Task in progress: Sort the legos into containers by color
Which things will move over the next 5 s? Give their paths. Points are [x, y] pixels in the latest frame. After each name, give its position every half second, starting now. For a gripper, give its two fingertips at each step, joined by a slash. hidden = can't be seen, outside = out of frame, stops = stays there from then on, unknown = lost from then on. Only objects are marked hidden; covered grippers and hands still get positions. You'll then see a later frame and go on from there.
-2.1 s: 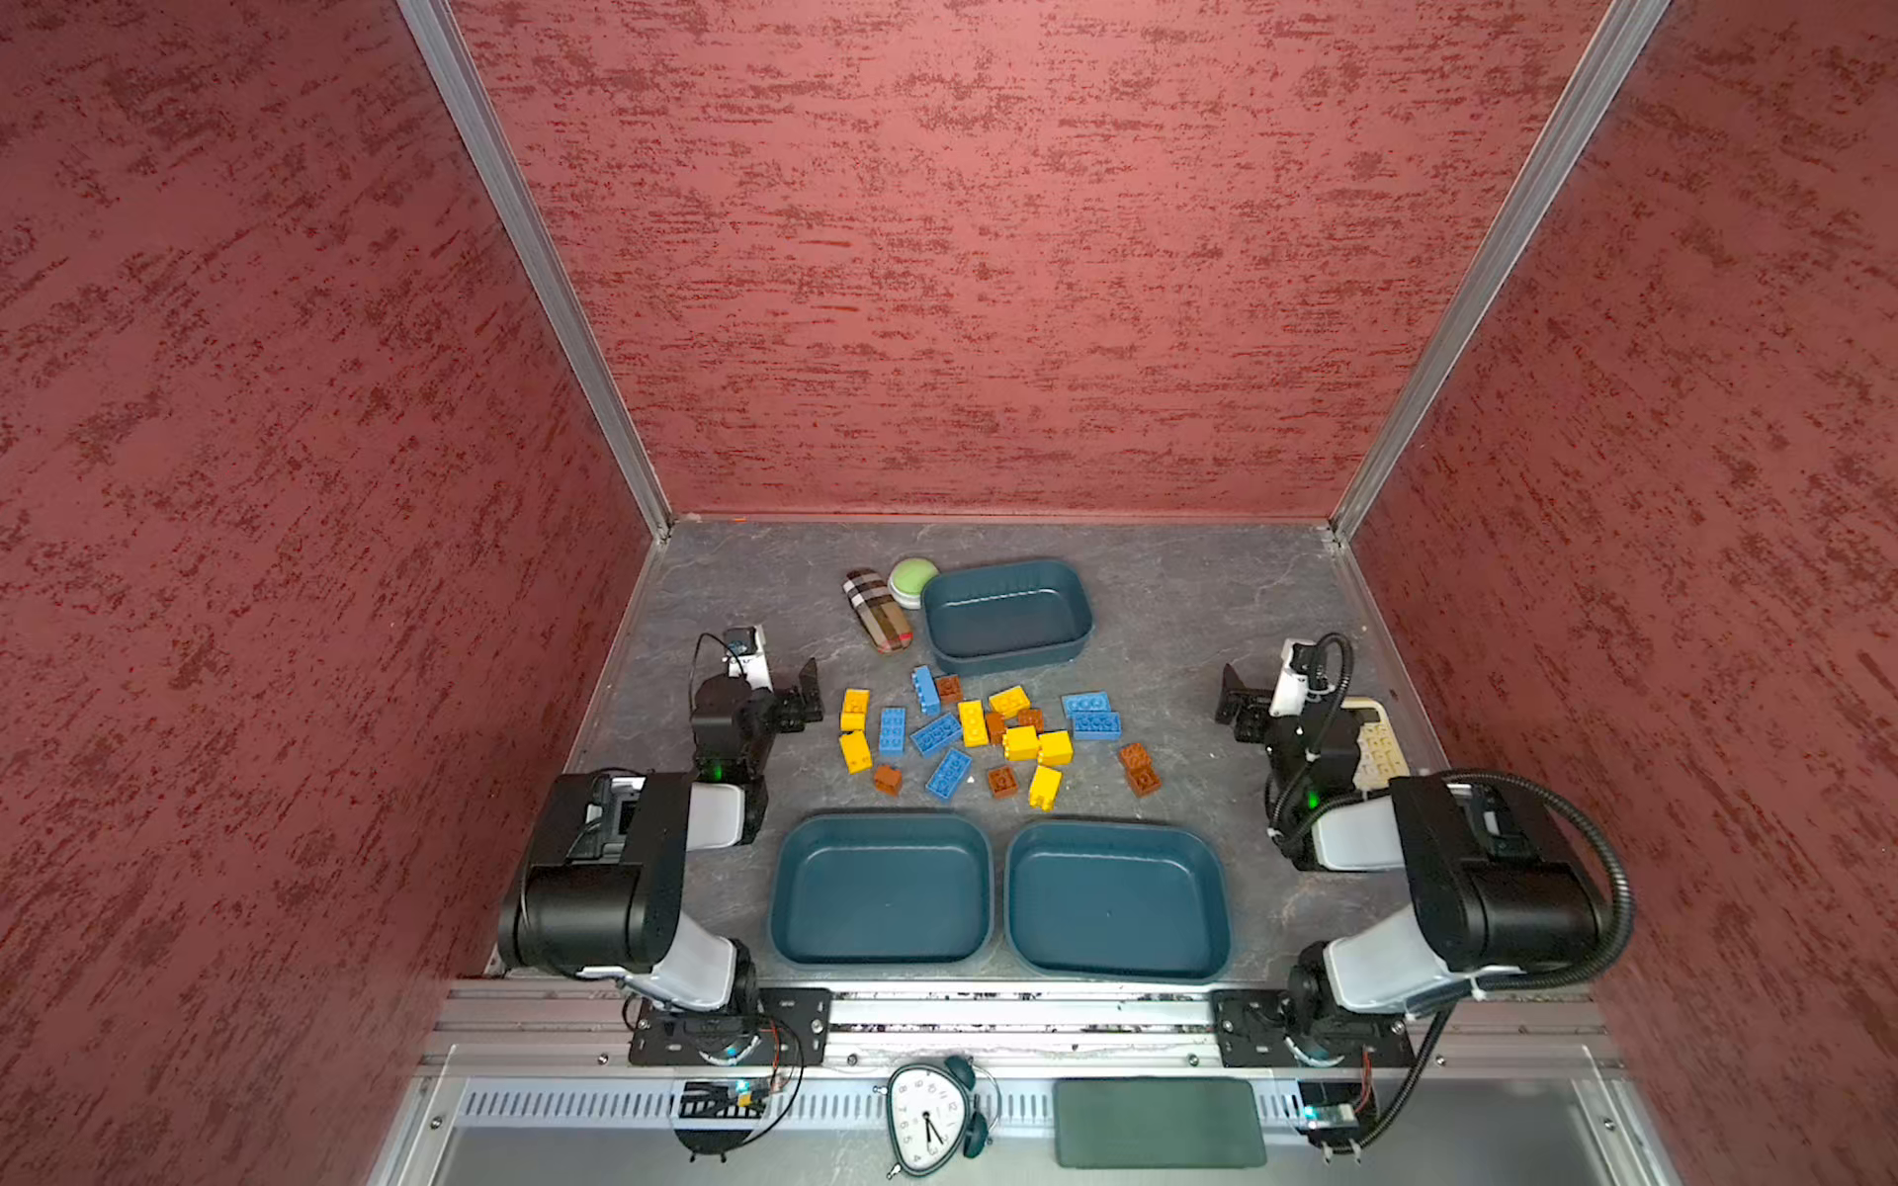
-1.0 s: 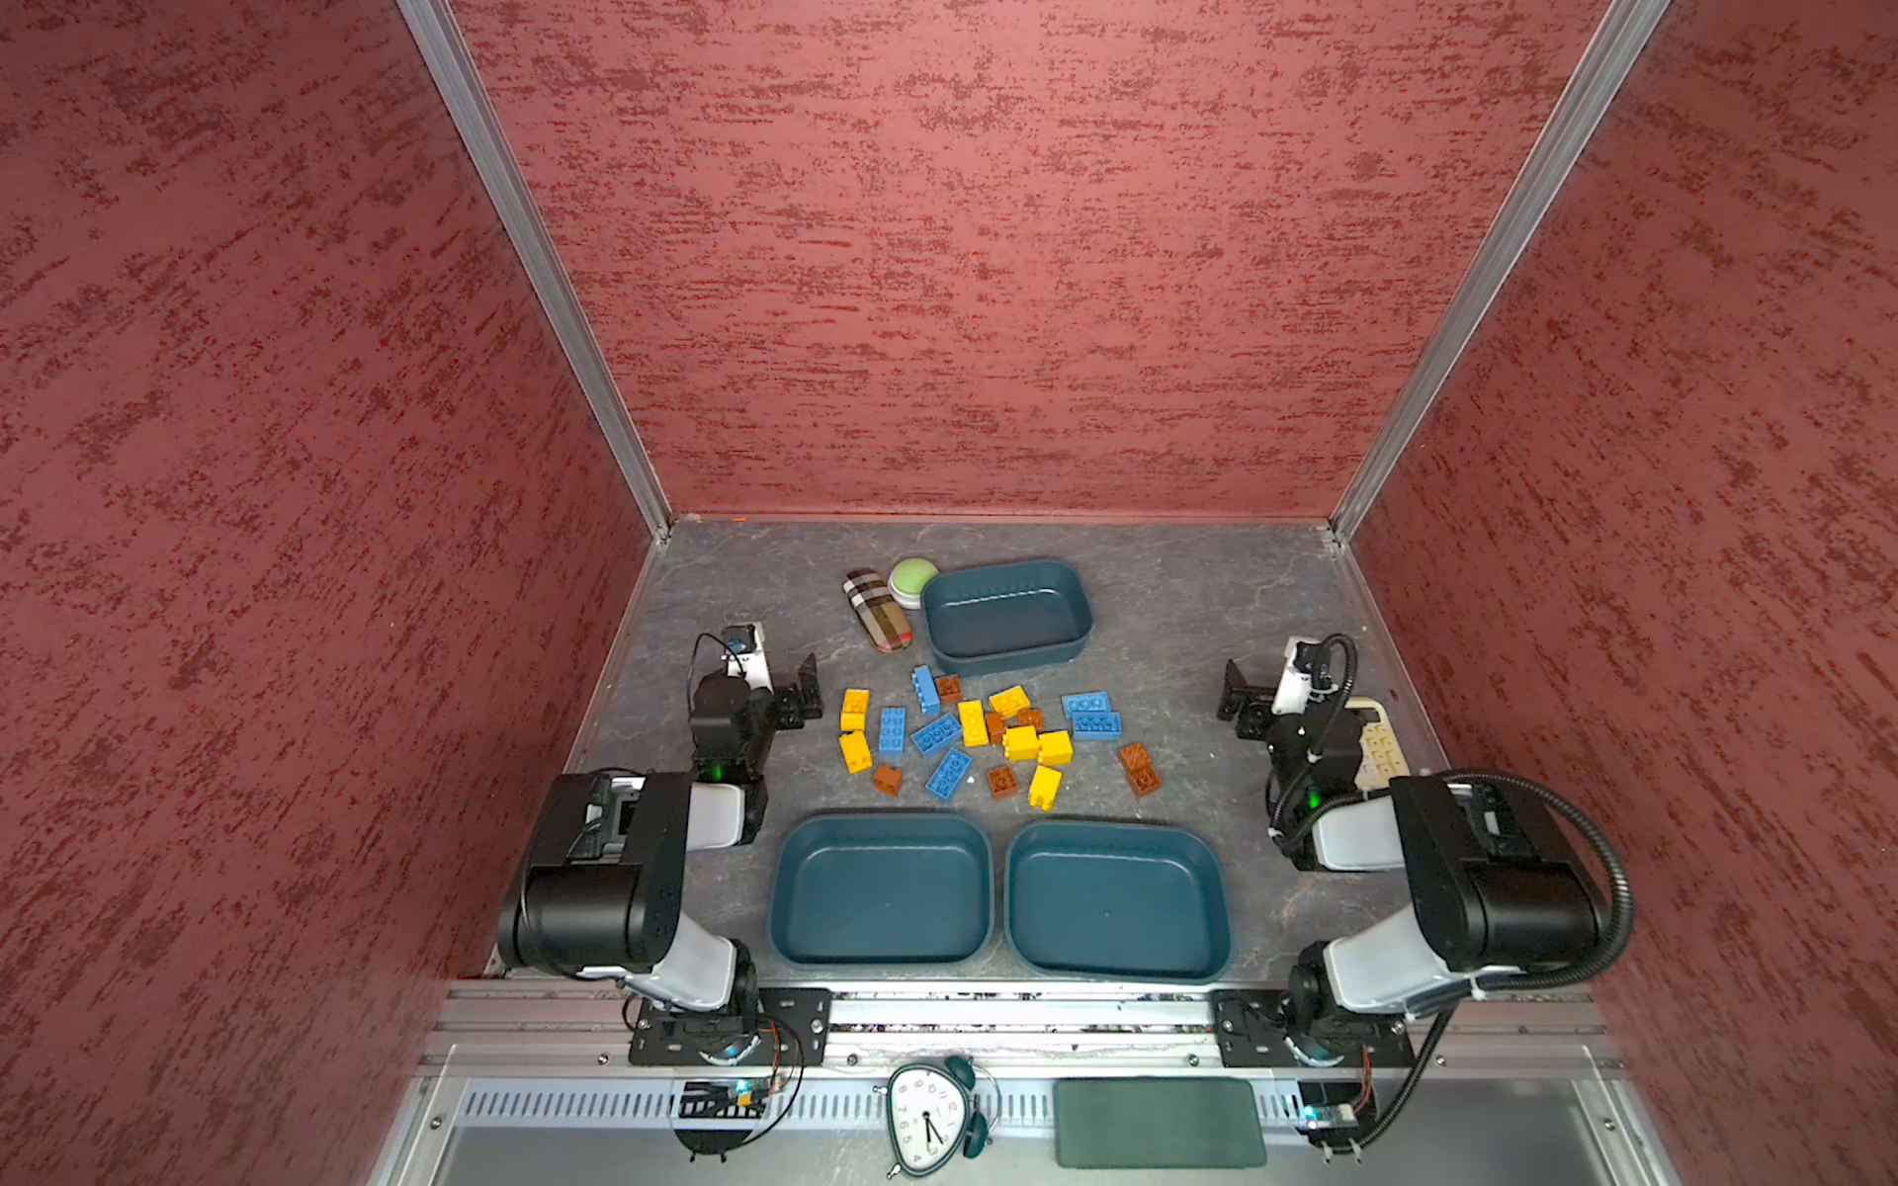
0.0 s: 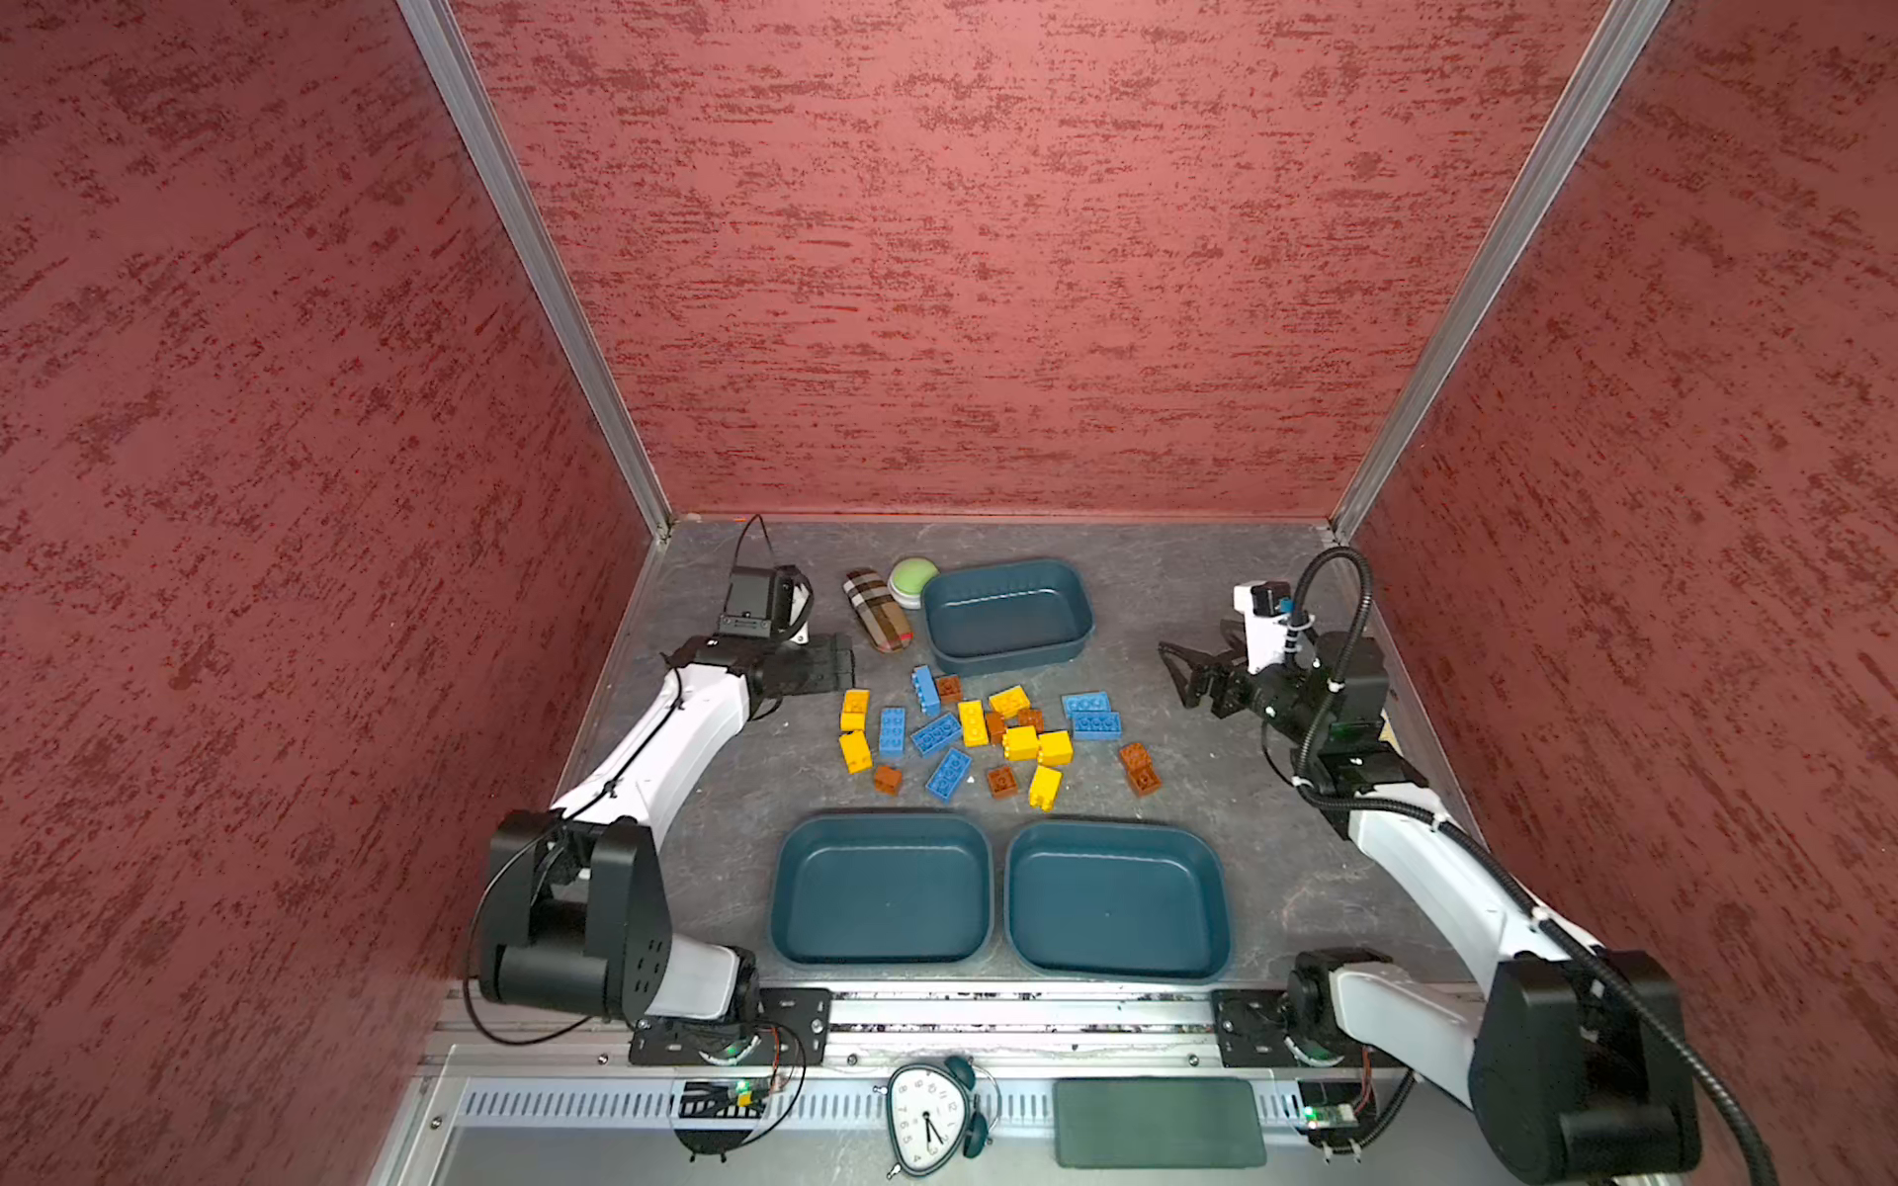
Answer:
yellow curved lego brick: [854, 709] [854, 709] [854, 709] [848, 766] [841, 823] [834, 870] [825, 879] [815, 887] stops
robot's left gripper: [789, 670]/[853, 663] [830, 703]/[877, 700] [843, 712]/[868, 712] [839, 717]/[859, 716] [822, 747]/[847, 745] [816, 879]/[843, 875] [810, 811]/[863, 800] [837, 761]/[882, 749] stops
robot's right gripper: [1159, 646]/[1216, 627] [1104, 692]/[1150, 660] stops

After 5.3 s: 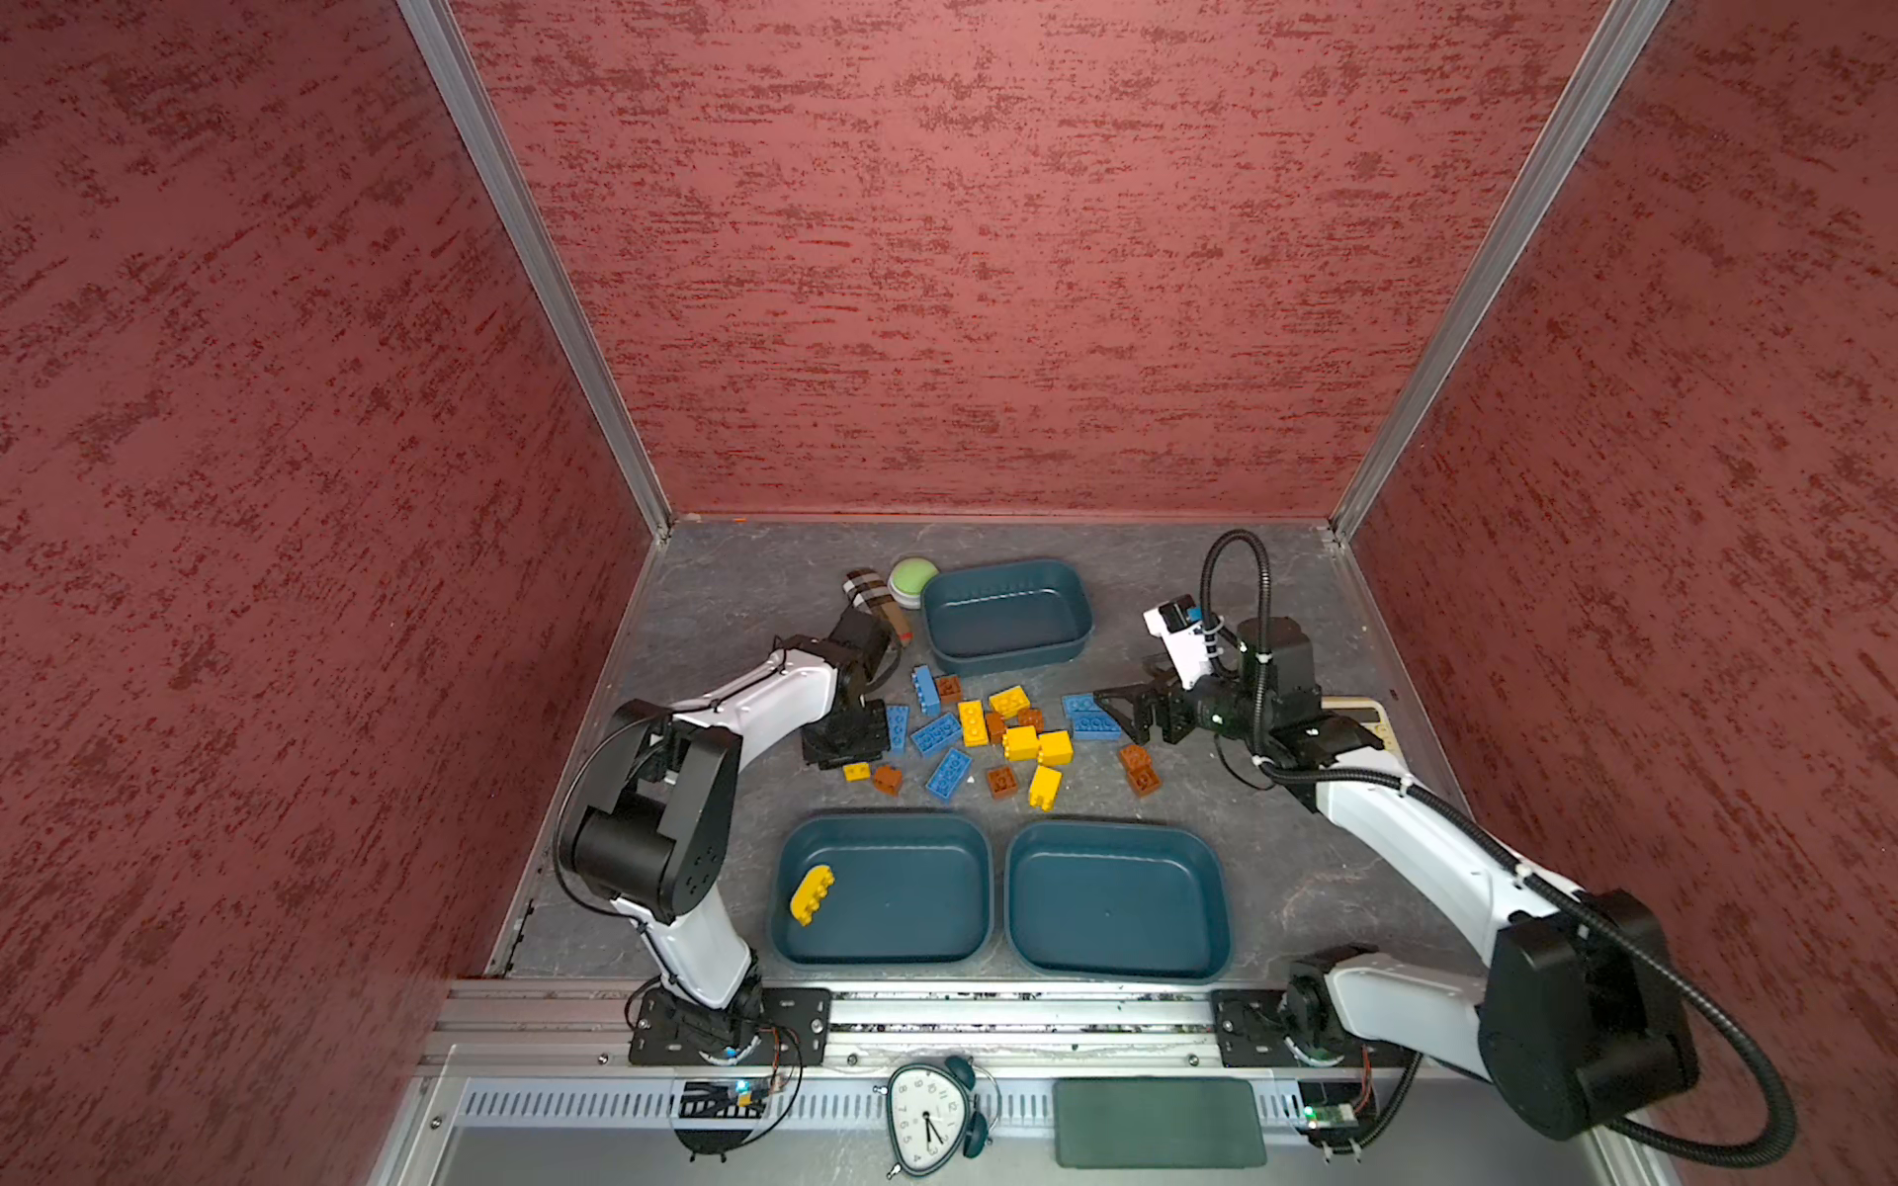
yellow lego brick: [857, 762] [849, 787] [845, 886] stops
small orange lego brick: [887, 777] [887, 777] [887, 777] [887, 777] [887, 777] [887, 777] [895, 777] [892, 729] [922, 643] [944, 620] [952, 617]
robot's left gripper: [844, 762]/[867, 757] [845, 786]/[872, 782] [829, 881]/[863, 874] [835, 786]/[886, 775] [861, 761]/[906, 742] [867, 781]/[900, 758] [880, 780]/[897, 768] [874, 719]/[891, 712] [914, 618]/[931, 616] [937, 584]/[965, 582] [892, 625]/[938, 622]

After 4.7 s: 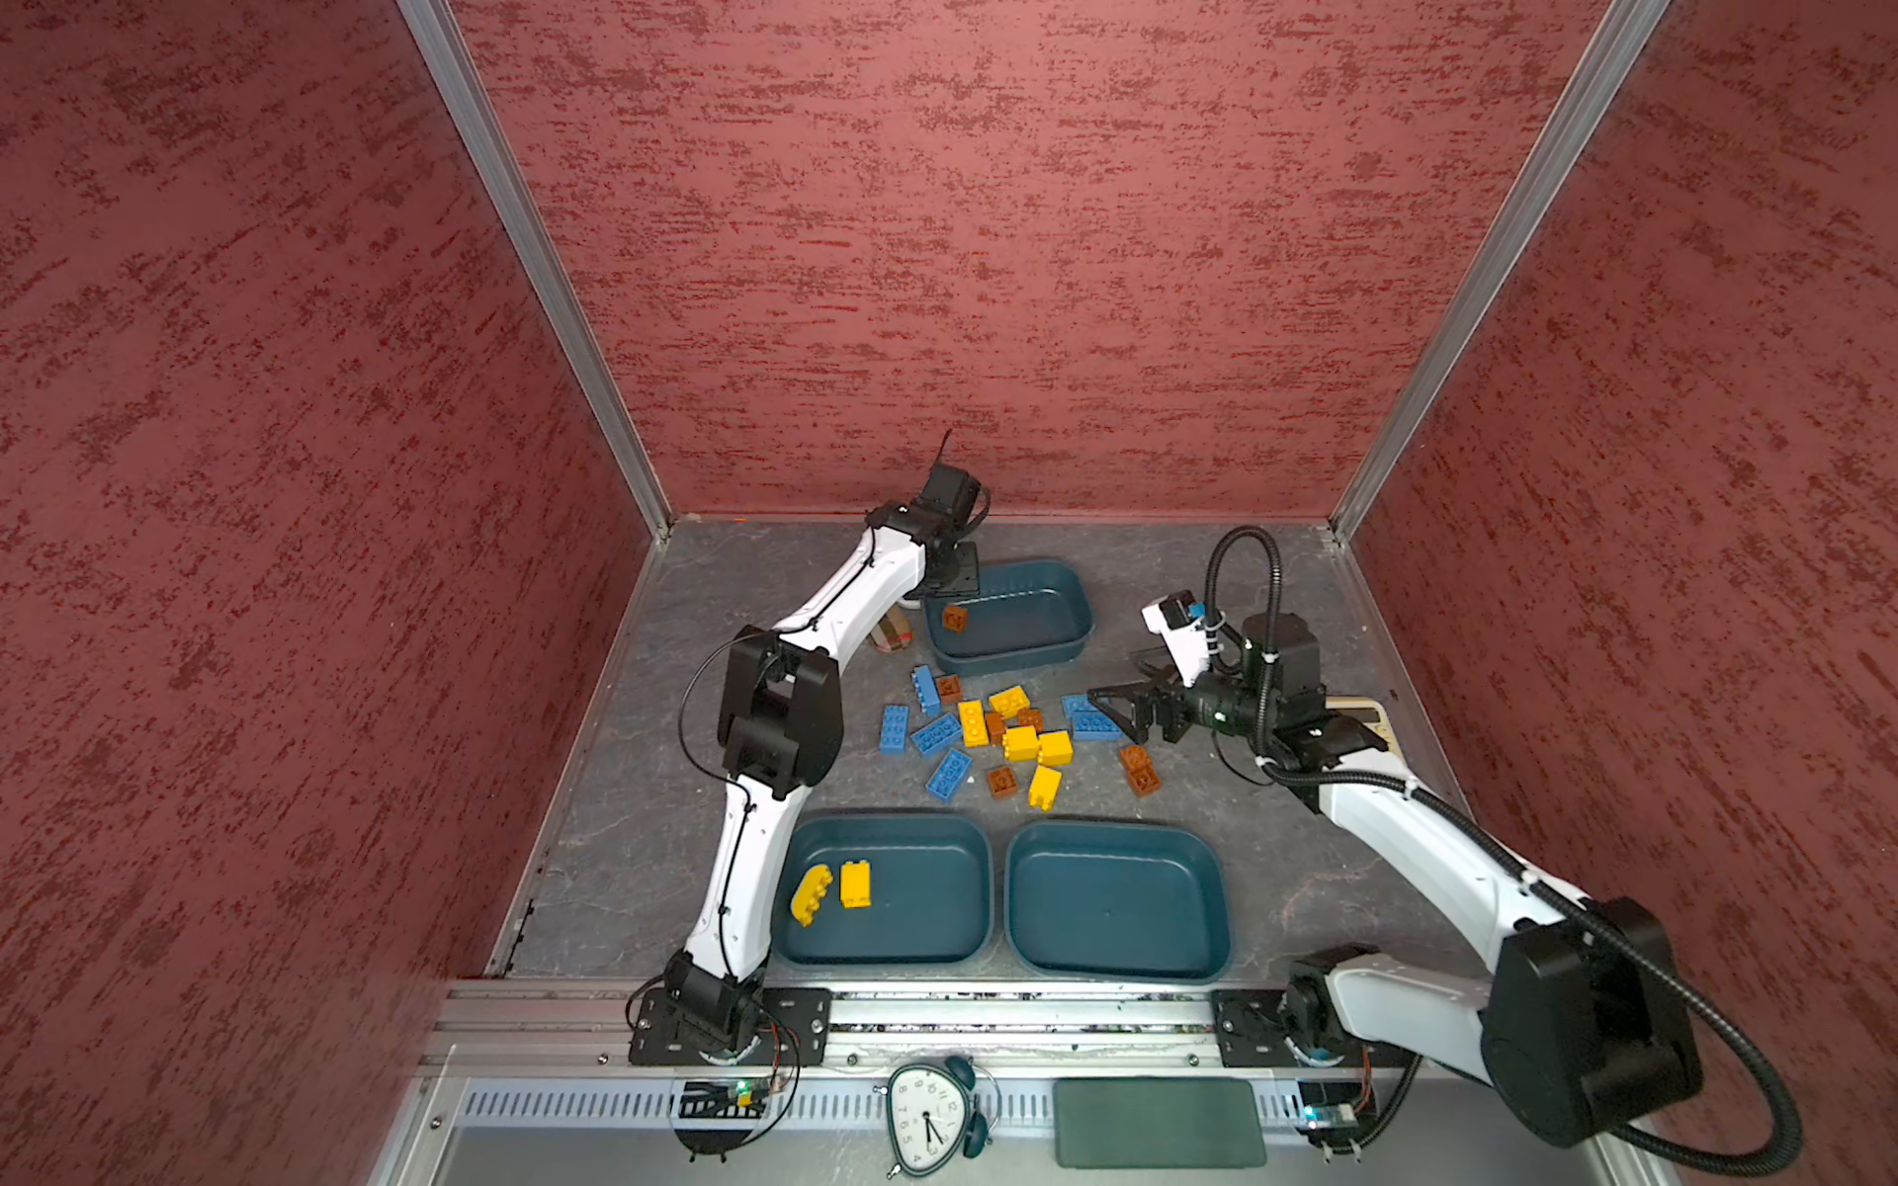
blue lego brick: [893, 729] [893, 729] [893, 729] [890, 735] hidden hidden hidden [1050, 892] stops
robot's left gripper: [927, 584]/[966, 581] [870, 670]/[917, 667] [872, 720]/[911, 718] [877, 742]/[900, 740] [892, 715]/[916, 714] [997, 780]/[1023, 784] [1025, 842]/[1054, 850] [991, 798]/[1038, 801] [909, 707]/[954, 696] [907, 695]/[941, 686] [902, 696]/[930, 691]

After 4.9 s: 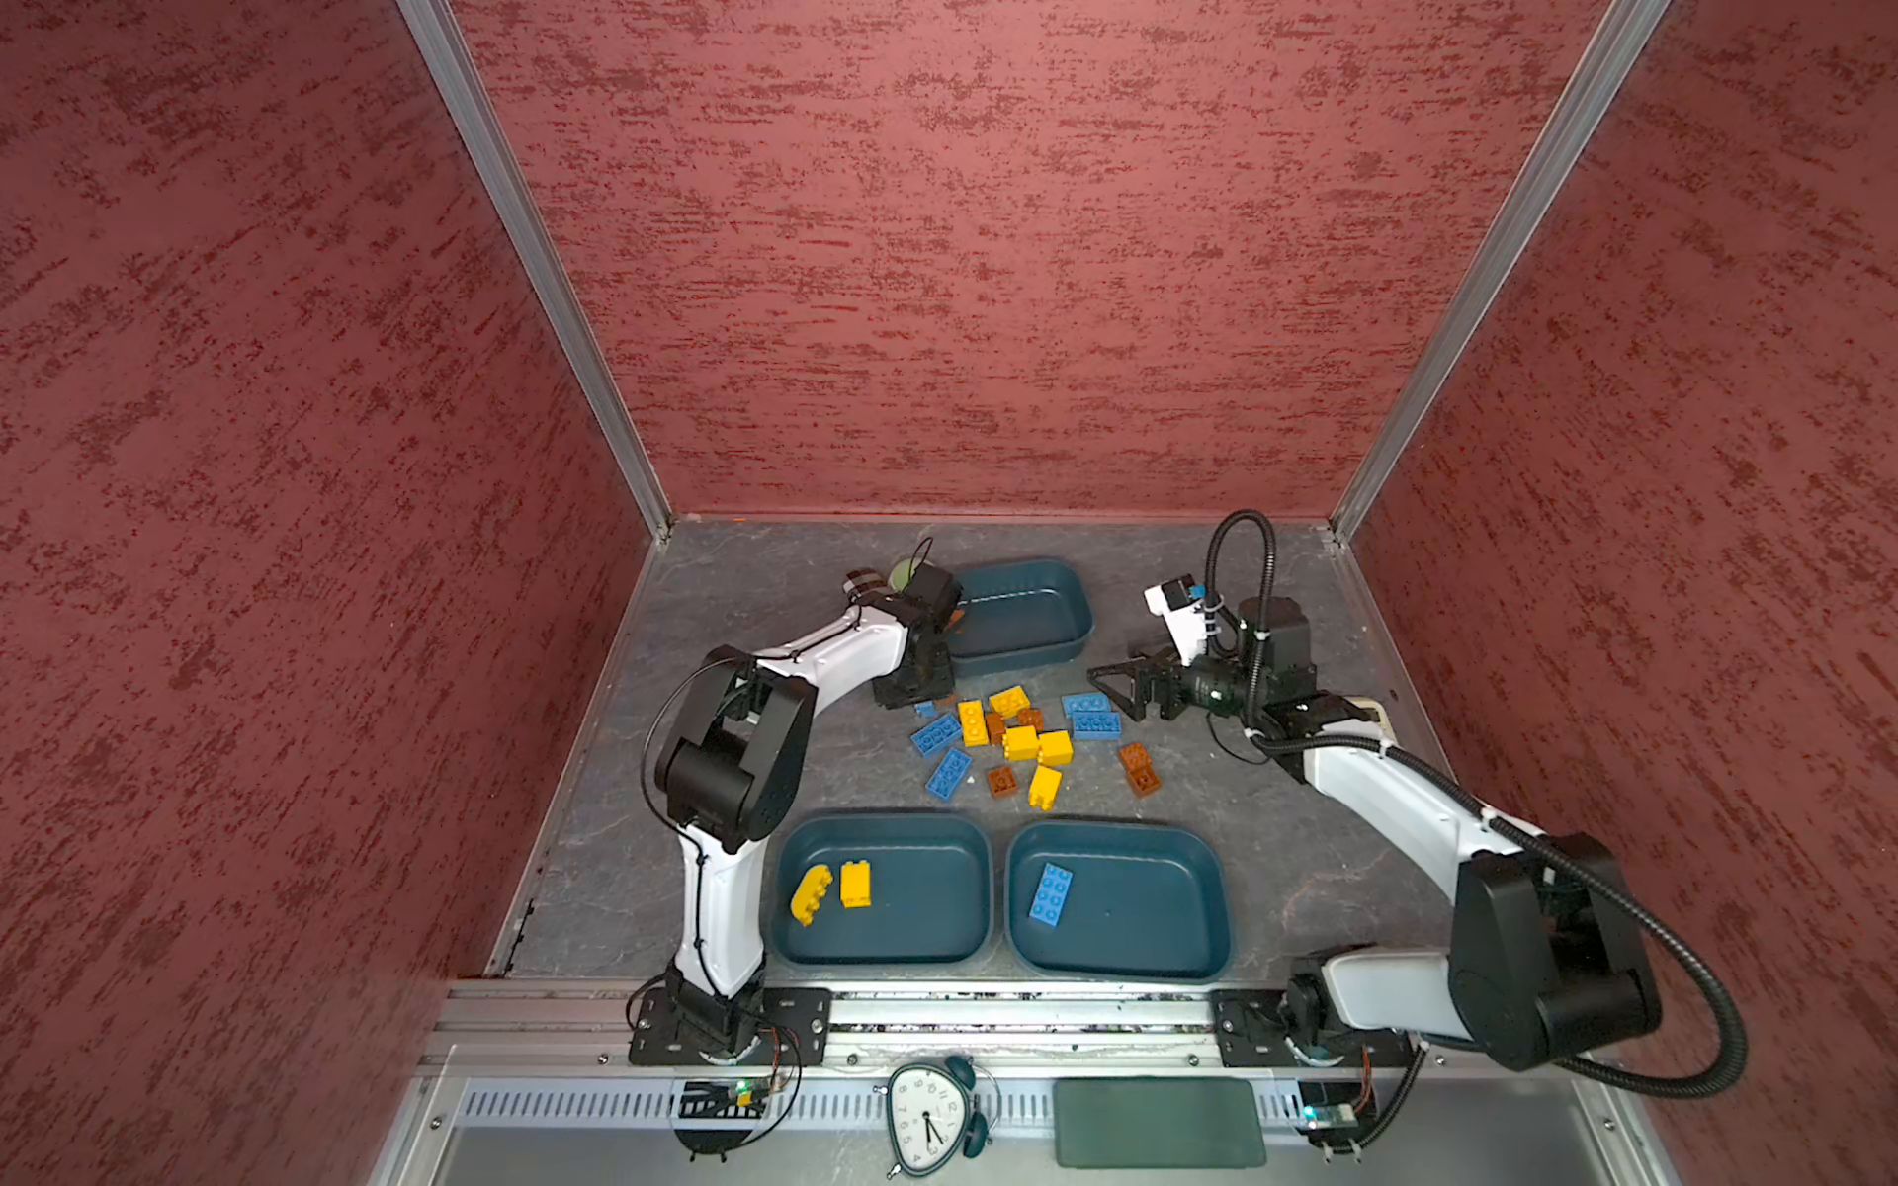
blue lego brick: [925, 694] [922, 694] [920, 696] [919, 697] [919, 697] [919, 697] [922, 697] [920, 697] hidden [1017, 854] [1059, 878]
robot's left gripper: [904, 696]/[932, 690] [900, 699]/[928, 694] [901, 698]/[929, 694] [906, 691]/[929, 688] [903, 682]/[922, 680] [905, 684]/[927, 683] [908, 694]/[931, 692] [913, 690]/[928, 689] [928, 682]/[945, 684] [1017, 832]/[1035, 839] [1016, 849]/[1047, 861]

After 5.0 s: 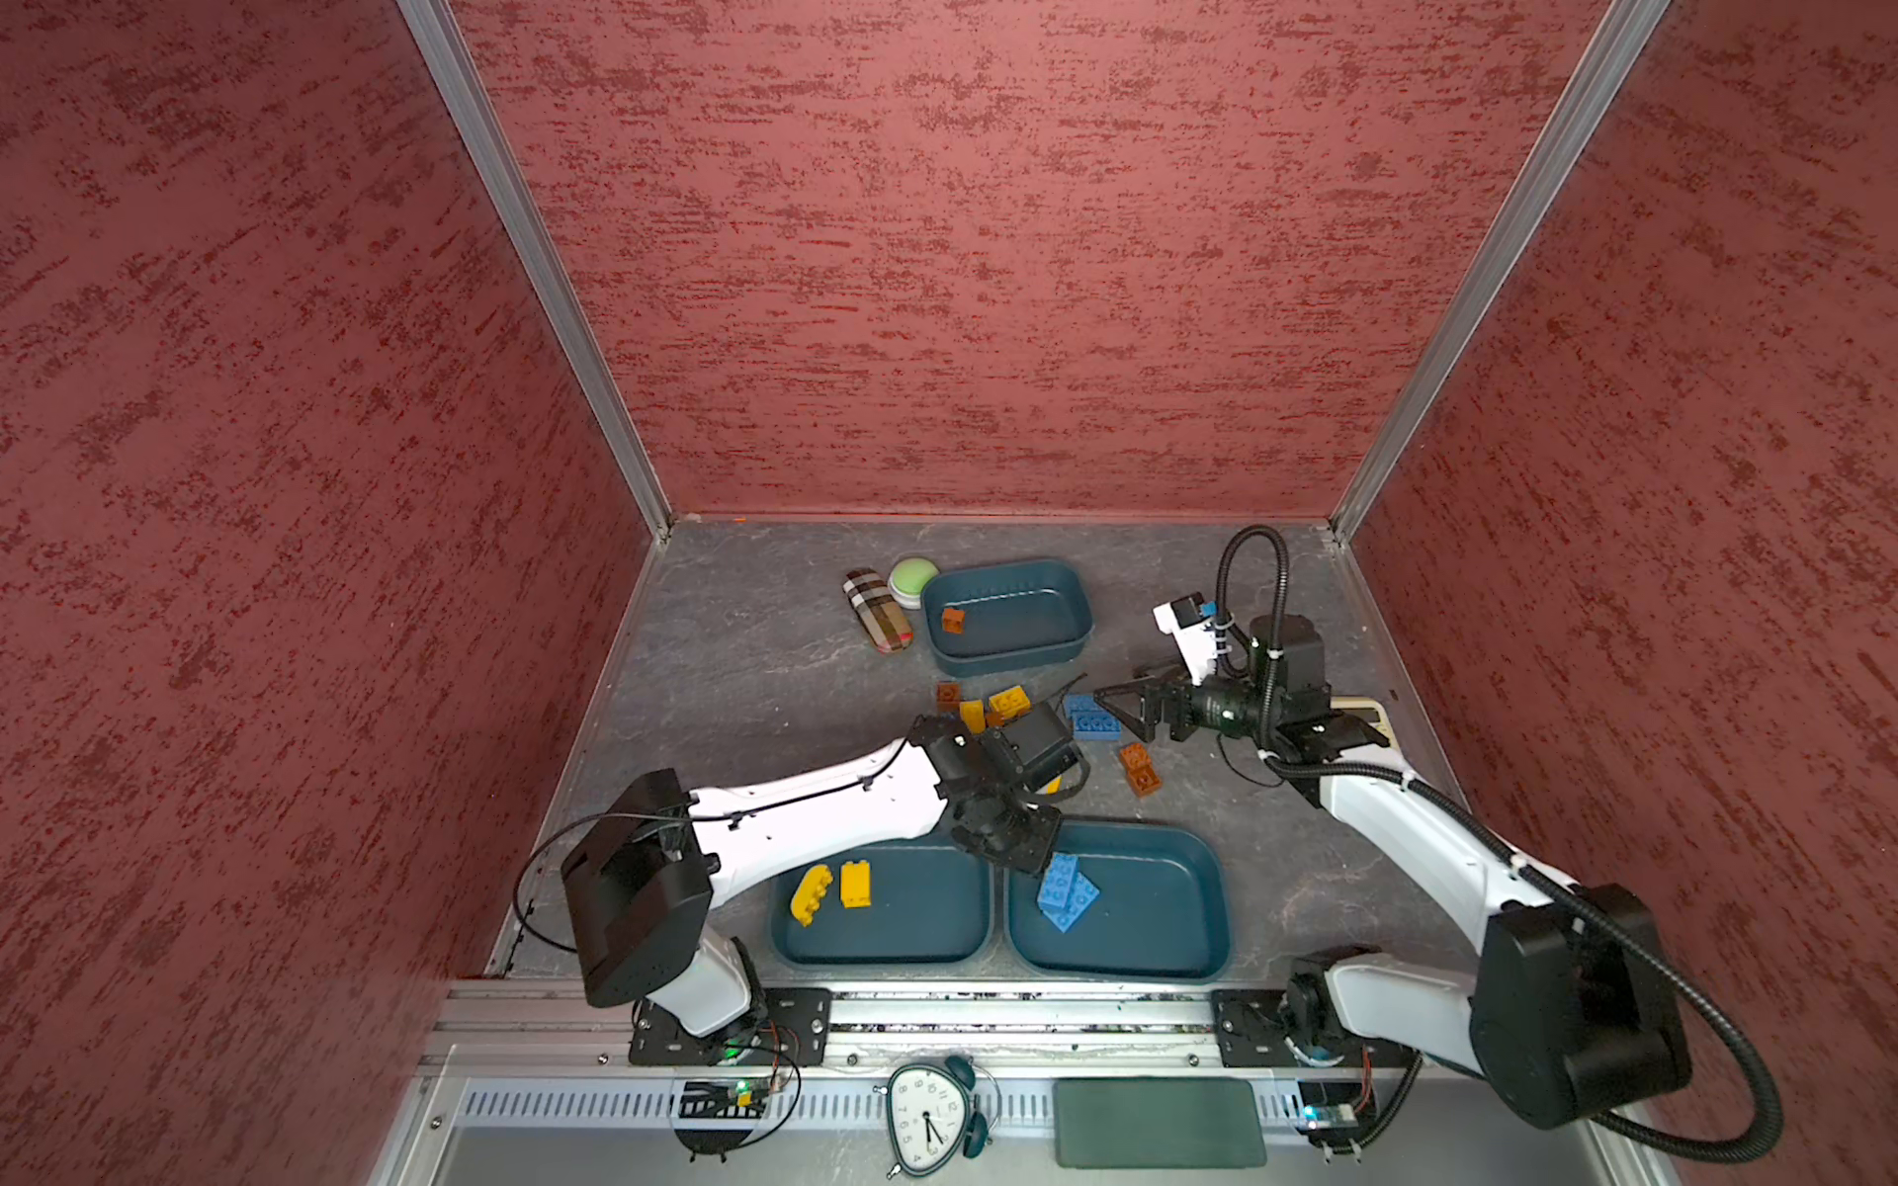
blue lego brick: hidden hidden [934, 732] [934, 732] [934, 732] hidden hidden hidden hidden hidden [1035, 919]
robot's left gripper: [1016, 849]/[1047, 861] [963, 751]/[1011, 760] [914, 729]/[955, 745] [907, 720]/[942, 736] [912, 723]/[945, 738] [912, 730]/[943, 746] [920, 735]/[939, 744] [928, 740]/[948, 750] [1042, 815]/[1062, 830] [1032, 894]/[1055, 908] [1017, 841]/[1060, 860]

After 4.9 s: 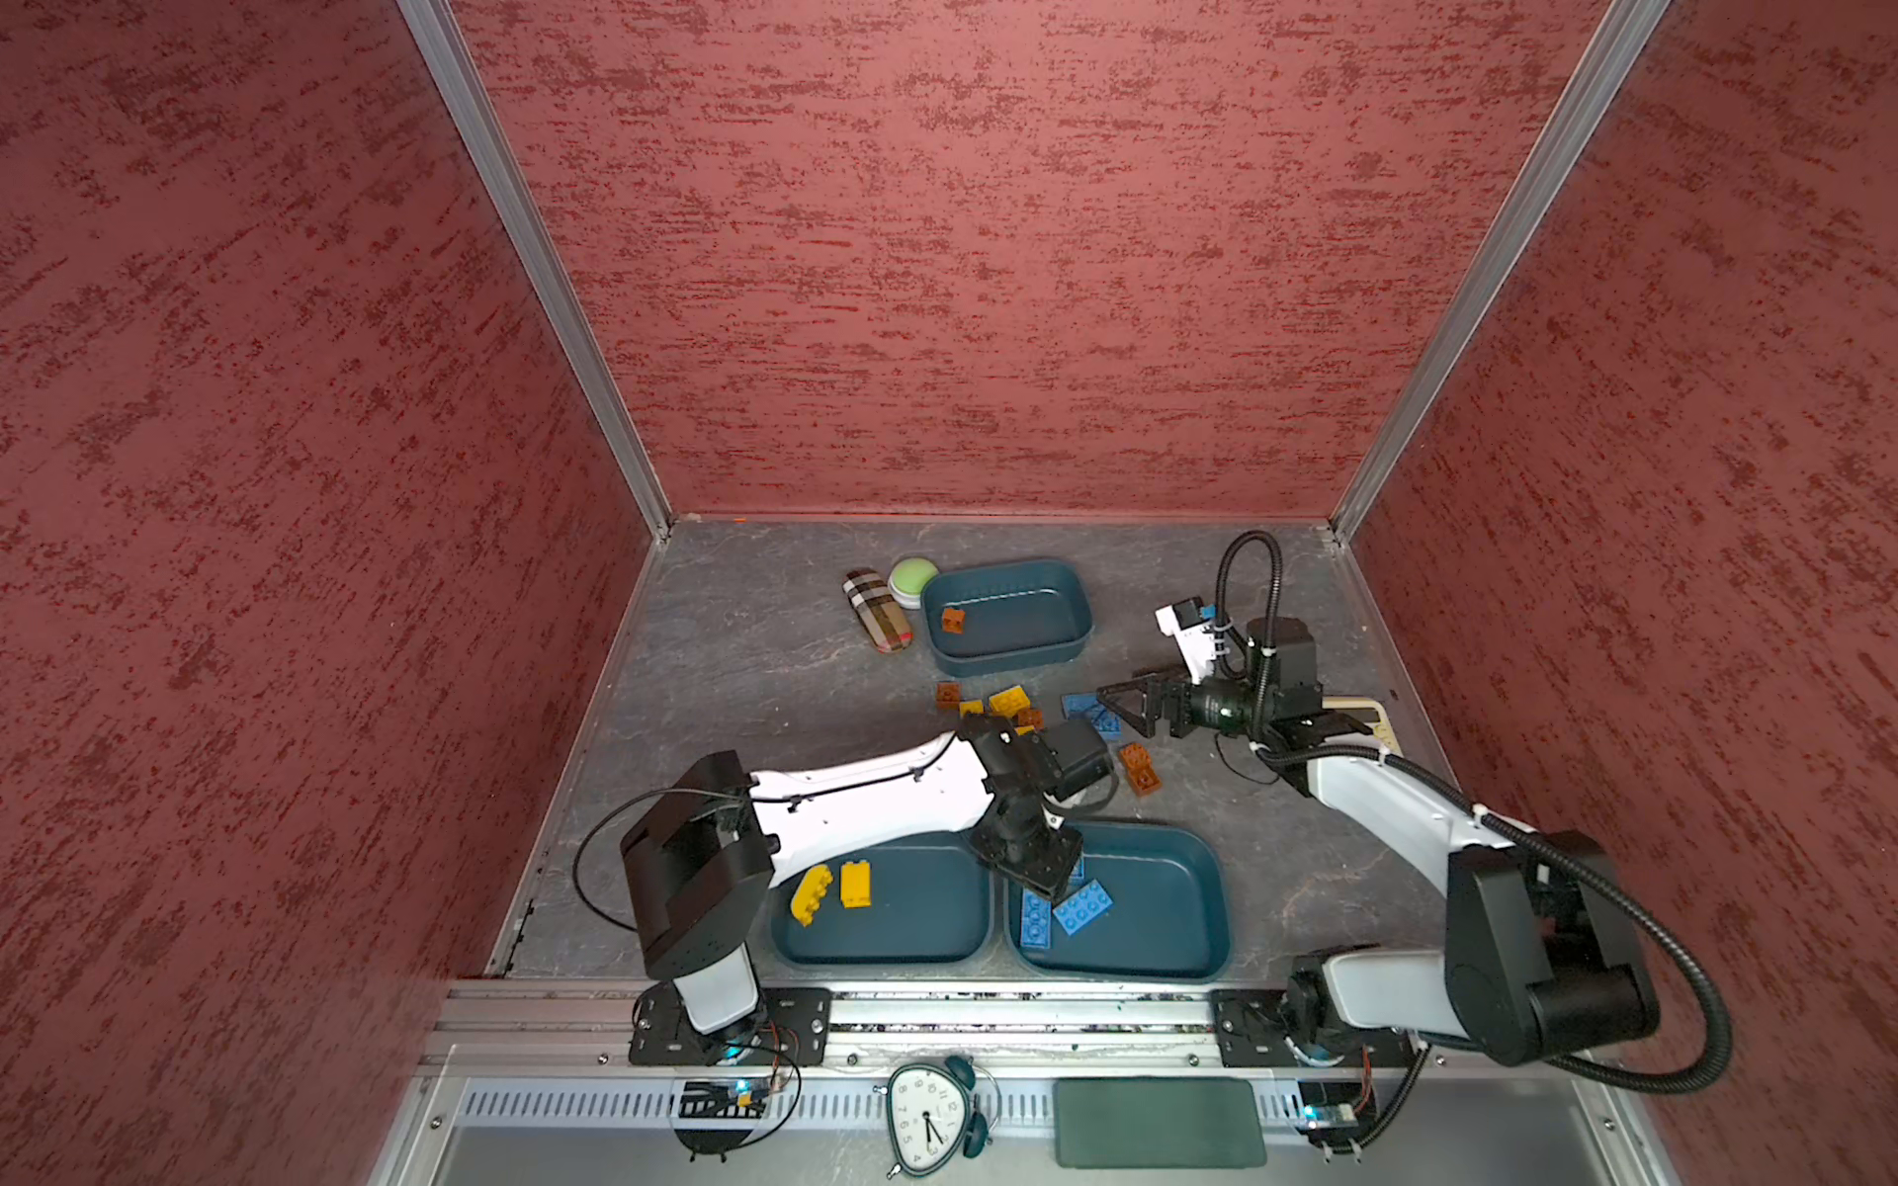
blue lego brick: hidden [946, 774] [946, 774] [948, 778] [1001, 795] [1075, 842] [1114, 909] [1130, 943] stops
robot's left gripper: [1021, 873]/[1059, 893] [947, 739]/[995, 753] [932, 760]/[977, 777] [941, 776]/[962, 784] [980, 749]/[1003, 756] [1083, 836]/[1106, 848] [1092, 894]/[1115, 908] [1062, 832]/[1108, 858] [937, 708]/[987, 713] [930, 696]/[971, 699] [930, 694]/[960, 696]

